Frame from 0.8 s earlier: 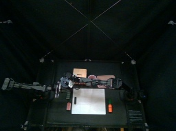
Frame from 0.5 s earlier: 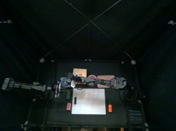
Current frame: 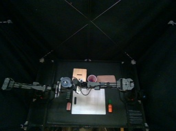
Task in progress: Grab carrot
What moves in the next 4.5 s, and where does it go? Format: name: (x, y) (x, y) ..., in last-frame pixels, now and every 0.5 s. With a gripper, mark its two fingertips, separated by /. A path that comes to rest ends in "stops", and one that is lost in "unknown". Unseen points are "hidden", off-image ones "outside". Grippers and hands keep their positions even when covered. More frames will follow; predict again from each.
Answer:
robot's right gripper: (72, 89)/(74, 84) (76, 91)/(78, 85) (77, 95)/(78, 90) (77, 95)/(79, 90) (78, 95)/(79, 90) (80, 96)/(82, 90) (90, 102)/(93, 97) (99, 103)/(103, 100) (105, 108)/(110, 106) (107, 110)/(112, 108)

